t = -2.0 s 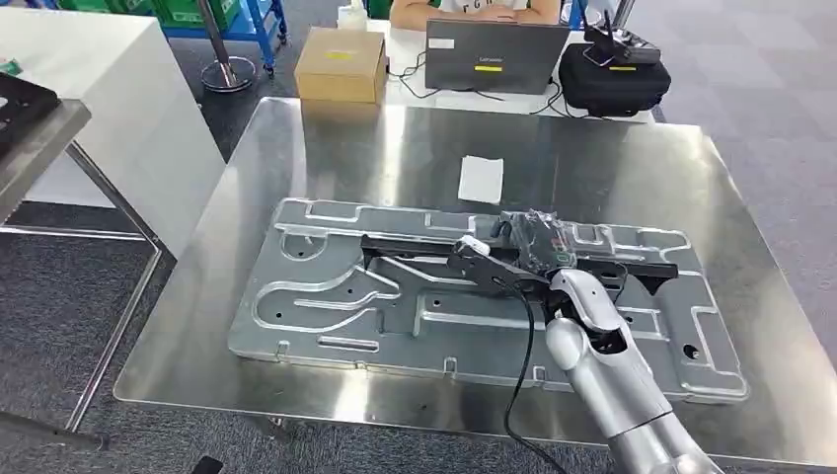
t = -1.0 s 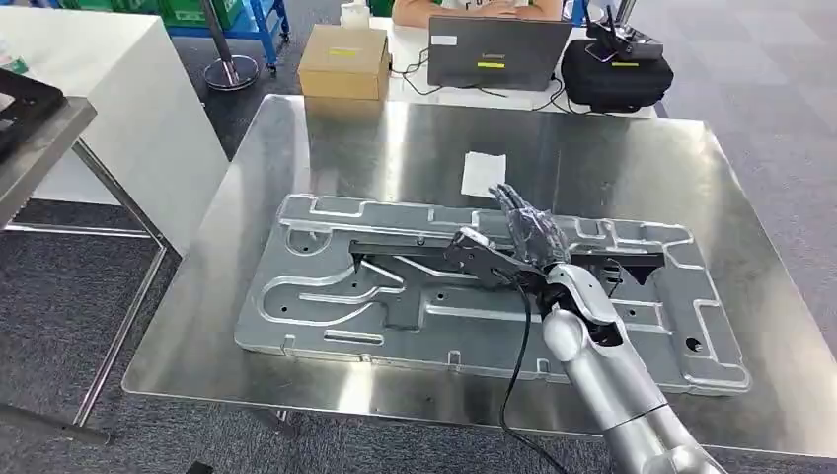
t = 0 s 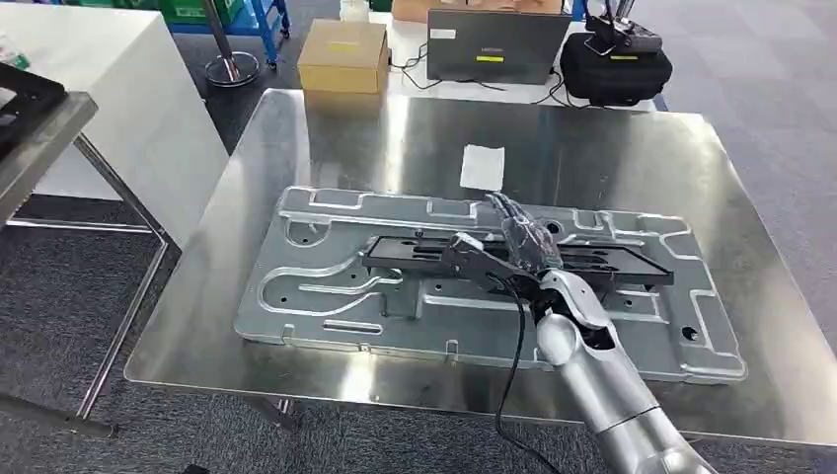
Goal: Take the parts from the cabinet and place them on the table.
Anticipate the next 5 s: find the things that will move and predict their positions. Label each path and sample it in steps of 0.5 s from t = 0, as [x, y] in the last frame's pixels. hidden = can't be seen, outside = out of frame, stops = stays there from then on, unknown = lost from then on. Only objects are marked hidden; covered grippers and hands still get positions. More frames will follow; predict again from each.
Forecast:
black plastic tray part: [517, 262] [521, 266] [517, 269] [513, 272] [521, 278] [526, 281] [530, 279] [536, 277] [535, 275] [539, 273] [545, 257]
five-fingered robot hand: [445, 253] [430, 261] [423, 264] [416, 267] [420, 270] [424, 274] [428, 276] [434, 277] stops

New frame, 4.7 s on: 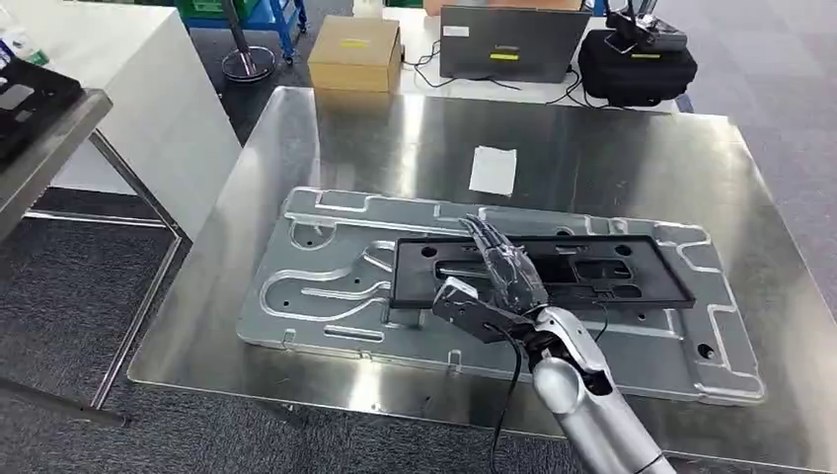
black plastic tray part: [538, 271] [550, 248] [544, 221] [552, 193] [537, 159] [536, 133] [525, 104] [523, 81] [540, 64] [595, 66] [667, 78]
five-fingered robot hand: [439, 275] [441, 277] [443, 279] [458, 305] [505, 366] [559, 416] hidden hidden hidden hidden hidden

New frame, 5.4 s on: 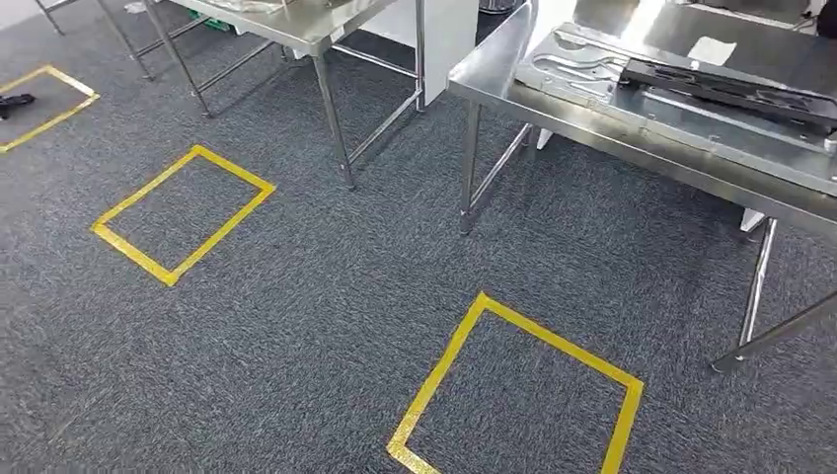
black plastic tray part: [732, 96] [803, 127] [831, 153] hidden hidden hidden hidden hidden hidden hidden hidden

